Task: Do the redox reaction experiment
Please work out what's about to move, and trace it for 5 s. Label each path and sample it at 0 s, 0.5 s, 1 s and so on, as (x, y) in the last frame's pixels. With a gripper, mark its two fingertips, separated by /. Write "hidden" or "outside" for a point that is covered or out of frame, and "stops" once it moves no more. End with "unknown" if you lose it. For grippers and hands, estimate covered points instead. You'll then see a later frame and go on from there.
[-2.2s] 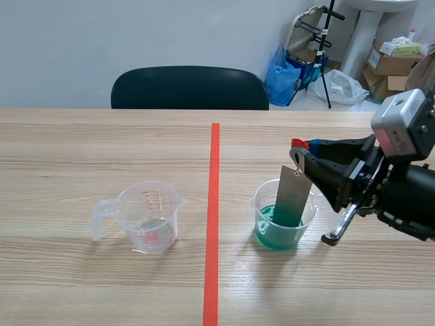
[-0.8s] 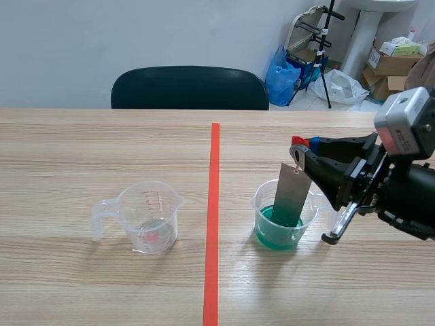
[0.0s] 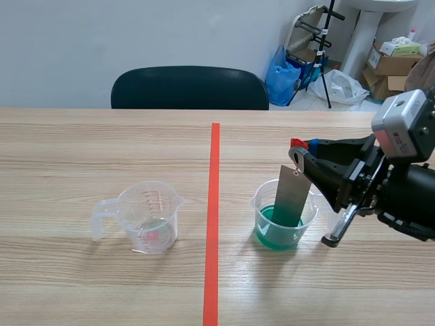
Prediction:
metal plate with red clip: (291, 194) (291, 194) (291, 194) (291, 194) (291, 194) (291, 193) (293, 191) (294, 188) (300, 177) (311, 147) (316, 128)
robot's right gripper: (299, 147)/(299, 147) (299, 147)/(299, 147) (299, 148)/(299, 147) (299, 148)/(299, 147) (299, 148)/(299, 147) (299, 148)/(299, 147) (299, 148)/(299, 147) (306, 138)/(306, 138) (314, 116)/(314, 116) (327, 74)/(327, 73) (331, 51)/(331, 50)

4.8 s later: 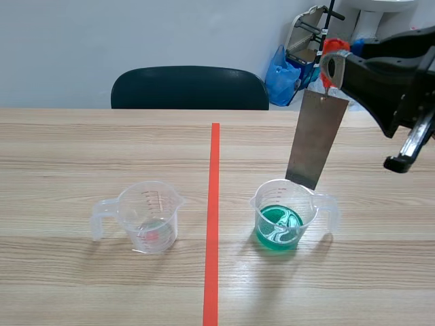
metal plate with red clip: (317, 130) (315, 126) (311, 131) (311, 132) (311, 133) stops
robot's right gripper: (333, 51)/(334, 51) (331, 51)/(332, 50) (327, 53)/(328, 52) (327, 55)/(327, 55) stops

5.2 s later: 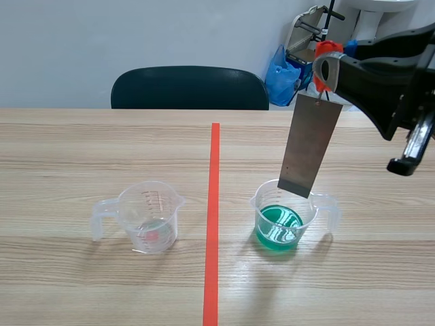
robot's left gripper: outside outside (10, 196)/(10, 196) (171, 162)/(171, 162) (233, 172)/(233, 172) (239, 170)/(239, 170) (245, 171)/(245, 171) (244, 171)/(244, 171) (68, 158)/(68, 158) outside outside

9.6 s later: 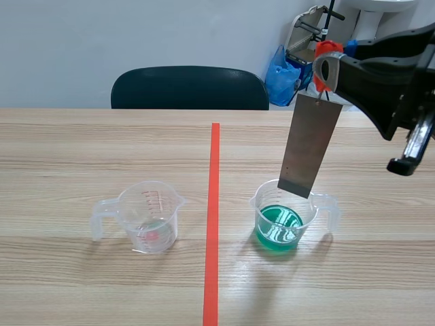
metal plate with red clip: (310, 137) (310, 137) (308, 138) (303, 151) (295, 171) (292, 185) (291, 192) stops
robot's right gripper: (326, 58)/(327, 57) (326, 58)/(327, 57) (322, 63)/(322, 63) (323, 85)/(323, 85) (303, 113)/(303, 113) (303, 128)/(304, 128) (301, 144)/(302, 144) stops

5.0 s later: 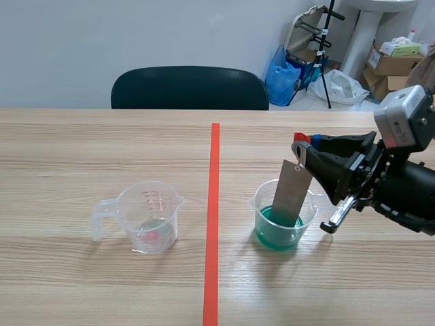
metal plate with red clip: (290, 190) (290, 190) (290, 190) (290, 190) (290, 190) (290, 190) (290, 190) (290, 190) (291, 189) (293, 184) (296, 178)

